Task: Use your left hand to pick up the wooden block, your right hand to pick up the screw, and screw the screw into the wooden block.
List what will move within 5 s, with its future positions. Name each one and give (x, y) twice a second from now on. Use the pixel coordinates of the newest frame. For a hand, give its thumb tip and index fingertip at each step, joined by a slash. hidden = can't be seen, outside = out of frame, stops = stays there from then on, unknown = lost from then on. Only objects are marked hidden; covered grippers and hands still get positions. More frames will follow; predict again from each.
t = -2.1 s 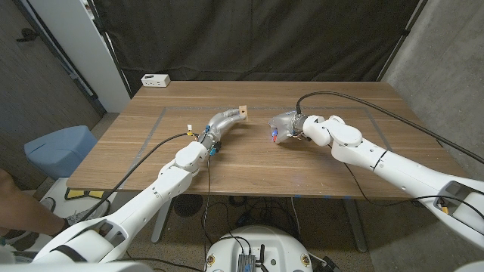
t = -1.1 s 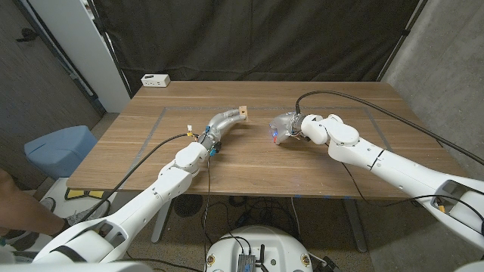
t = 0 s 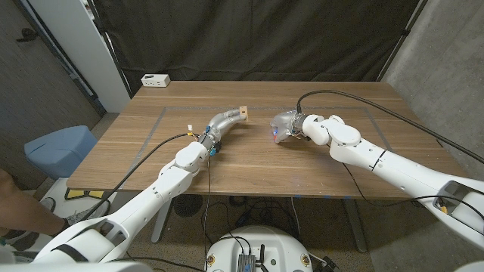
wooden block: (244, 113) (245, 113) (247, 114) (250, 114) (252, 114) (255, 113) (259, 113) (263, 113) (266, 114) (269, 114) (272, 114)
red-headed screw: (275, 138) (275, 134) (275, 130) (276, 124) (277, 119) (278, 114) (279, 106) (280, 99) (282, 94) (283, 89) (283, 86)
left hand: (245, 117)/(242, 112) (247, 118)/(244, 113) (249, 118)/(246, 113) (251, 118)/(248, 113) (253, 118)/(251, 112) (256, 118)/(253, 112) (260, 117)/(258, 111) (264, 117)/(261, 111) (266, 117)/(264, 111) (269, 118)/(267, 112) (272, 118)/(271, 111)
right hand: (277, 141)/(275, 133) (277, 138)/(275, 130) (277, 134)/(275, 126) (277, 128)/(276, 120) (278, 123)/(278, 115) (278, 117)/(281, 110) (278, 110)/(282, 102) (278, 103)/(283, 96) (278, 98)/(284, 91) (278, 93)/(284, 87) (277, 89)/(284, 85)

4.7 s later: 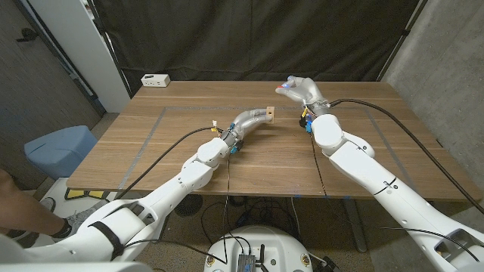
wooden block: (270, 114) (274, 114) (277, 113) (279, 112) stops
red-headed screw: (284, 87) (283, 85) (282, 85) (282, 85) (283, 87) (283, 89) (283, 92) (283, 94) (284, 95) stops
left hand: (270, 118)/(268, 112) (274, 117)/(272, 111) (277, 116)/(275, 110) (280, 115)/(277, 109) stops
right hand: (278, 91)/(284, 85) (276, 89)/(283, 84) (275, 88)/(282, 84) (275, 88)/(282, 84) (276, 89)/(283, 86) (277, 92)/(284, 89) (276, 94)/(284, 91) (277, 95)/(284, 93) (277, 96)/(285, 94) stops

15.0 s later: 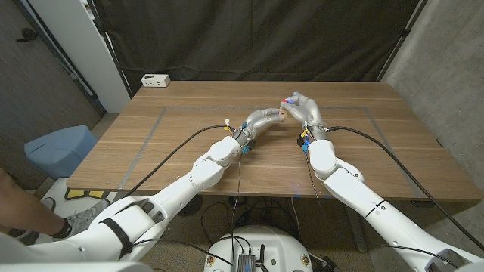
right hand: (282, 104)/(288, 100) (282, 104)/(288, 100) (282, 105)/(287, 100) (281, 105)/(287, 100) (281, 105)/(287, 100) (281, 106)/(287, 100) (281, 106)/(287, 100) (282, 105)/(288, 99) (283, 103)/(290, 96) (284, 100)/(292, 93) (286, 97)/(293, 89)

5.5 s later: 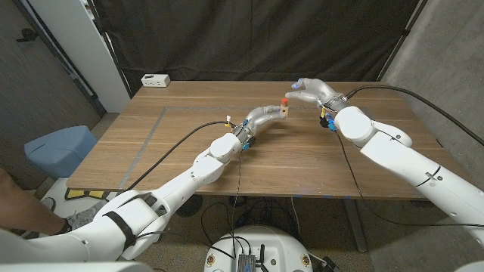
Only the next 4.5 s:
right hand: (287, 95)/(293, 86) (286, 94)/(292, 85) (285, 95)/(291, 85) (286, 96)/(289, 85) (287, 97)/(288, 86) (289, 99)/(286, 86) (291, 100)/(285, 88) (292, 102)/(284, 89) (292, 103)/(284, 92) (292, 104)/(284, 94)

